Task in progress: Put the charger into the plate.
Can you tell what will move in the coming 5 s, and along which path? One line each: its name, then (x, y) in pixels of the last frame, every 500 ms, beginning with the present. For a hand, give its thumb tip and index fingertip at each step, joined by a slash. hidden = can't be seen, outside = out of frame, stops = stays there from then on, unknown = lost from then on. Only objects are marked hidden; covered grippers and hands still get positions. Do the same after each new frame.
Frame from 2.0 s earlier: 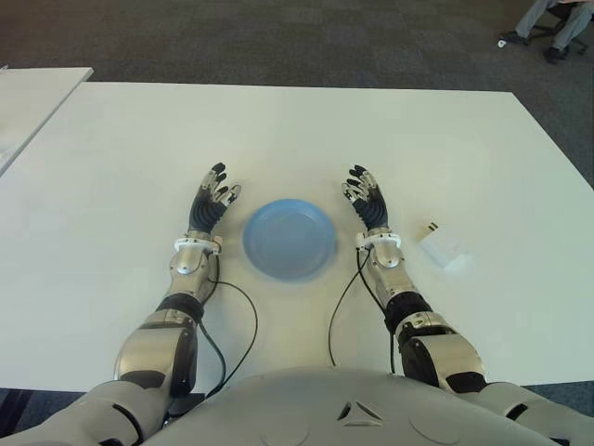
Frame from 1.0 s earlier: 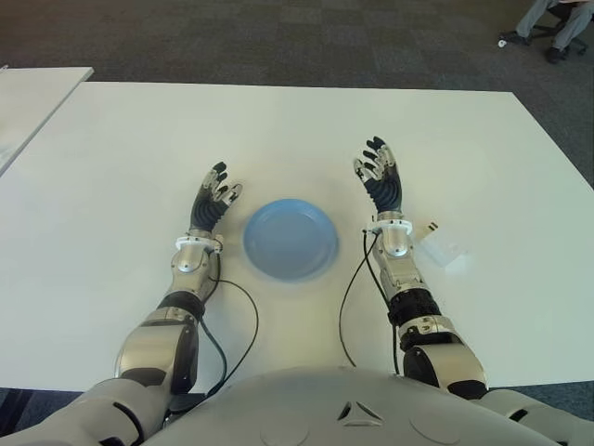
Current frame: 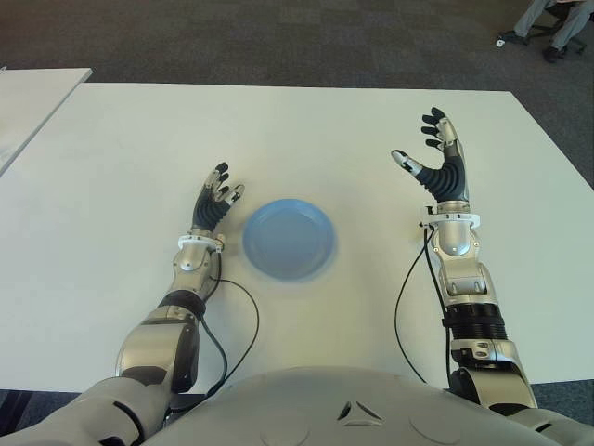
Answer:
right robot hand: (393, 151)/(432, 108) (409, 177)/(455, 134) (425, 202)/(477, 161) (431, 209)/(483, 184) (421, 214)/(469, 192) (404, 225)/(448, 205) (391, 235)/(432, 213) (388, 241)/(425, 217) (388, 244)/(421, 217) (390, 241)/(423, 211) (390, 239)/(422, 205)

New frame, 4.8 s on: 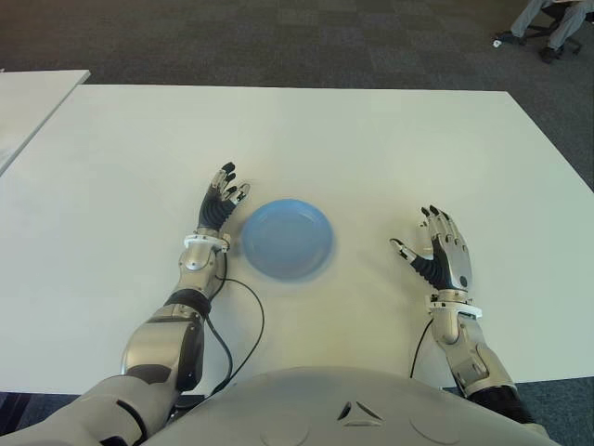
white charger: (433, 246) (433, 245) (433, 245) (432, 244) (429, 242) (428, 242) (425, 242) (420, 243) stops
right robot hand: (391, 240)/(423, 207) (388, 238)/(420, 202) (389, 232)/(424, 196) (392, 231)/(428, 203) (400, 240)/(435, 216) (406, 247)/(438, 227) (404, 252)/(438, 232) (401, 258)/(436, 237) (398, 258)/(434, 239) (394, 257)/(434, 237) (390, 254)/(437, 234)

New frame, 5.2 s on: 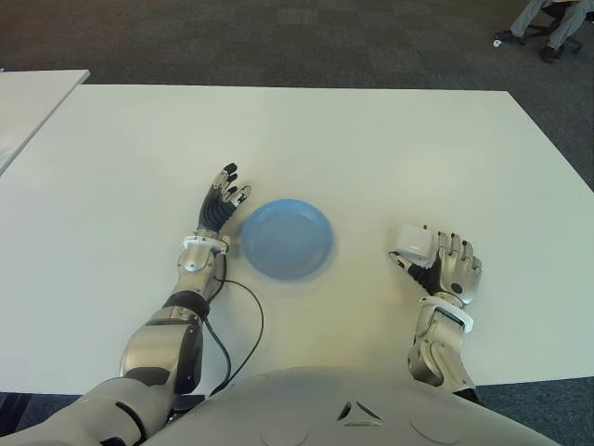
white charger: (415, 242) (414, 241) (413, 242) (409, 238) (405, 234) (403, 238) (398, 252) (397, 258) stops
right robot hand: (389, 253)/(439, 232) (387, 250)/(437, 230) (385, 248)/(434, 229) (383, 247)/(428, 227) (381, 241)/(419, 220) (380, 239)/(415, 227) (374, 242)/(412, 239) (373, 242)/(410, 243) (374, 241)/(410, 244) (374, 240)/(410, 237) (368, 242)/(407, 215)

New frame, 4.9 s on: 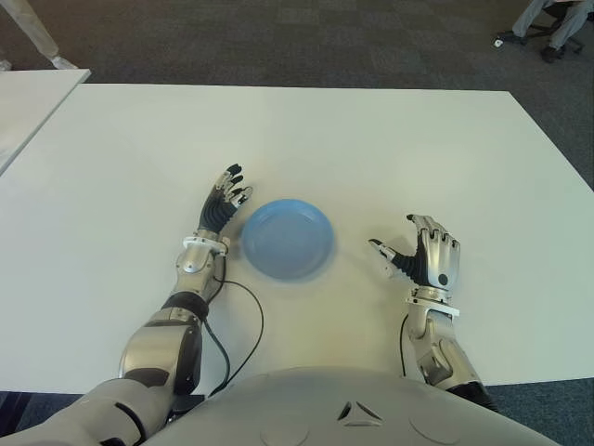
left robot hand: (251, 188)/(240, 166) (252, 188)/(242, 167) (253, 189)/(243, 167) (254, 190)/(245, 168) (255, 191)/(247, 170) (256, 191)/(248, 171) (258, 192)/(250, 172) stops
right robot hand: (368, 241)/(407, 216) (368, 245)/(407, 211) (366, 252)/(405, 211) (360, 268)/(398, 226) (357, 276)/(394, 235) (357, 273)/(397, 236) (357, 271)/(399, 236) (362, 260)/(407, 227) (368, 247)/(418, 216) stops

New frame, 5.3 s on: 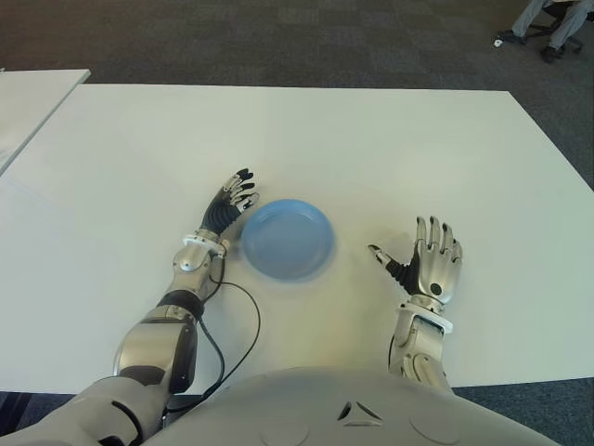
right robot hand: (368, 246)/(419, 217) (366, 252)/(413, 226) (365, 252)/(412, 228) (365, 252)/(411, 230) (366, 251)/(412, 230) (368, 249)/(416, 227) (369, 248)/(416, 226) (369, 247)/(417, 225) (369, 247)/(416, 227) (369, 247)/(414, 230) (369, 251)/(413, 234)

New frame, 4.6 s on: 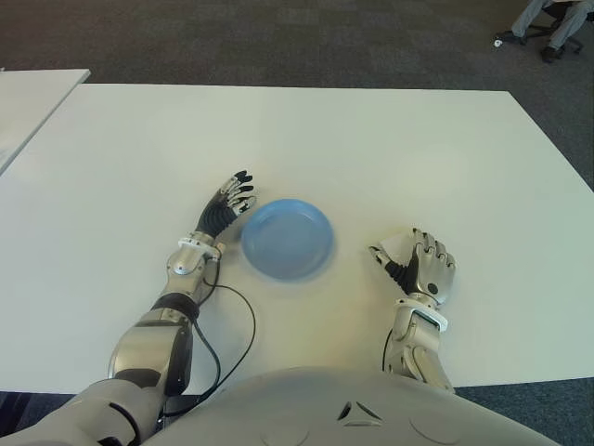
white charger: (398, 250) (398, 250) (397, 251) (398, 251) (398, 251) (386, 214) (358, 189) (334, 182) (318, 185) (304, 196) (292, 222)
left robot hand: (255, 197)/(251, 177) (253, 196)/(249, 176) (250, 196)/(247, 176) (249, 196)/(245, 175) (247, 195)/(243, 175) (246, 194)/(242, 175) (244, 192)/(239, 172) (234, 184)/(223, 167) (226, 179)/(212, 163) (222, 177)/(207, 163) (221, 177)/(207, 164)
right robot hand: (369, 247)/(414, 230) (369, 252)/(413, 235) (370, 256)/(412, 239) (371, 257)/(412, 238) (373, 259)/(412, 237) (359, 226)/(399, 198) (332, 205)/(370, 170) (310, 202)/(345, 163) (295, 205)/(327, 166) (281, 213)/(312, 177) (273, 215)/(298, 187)

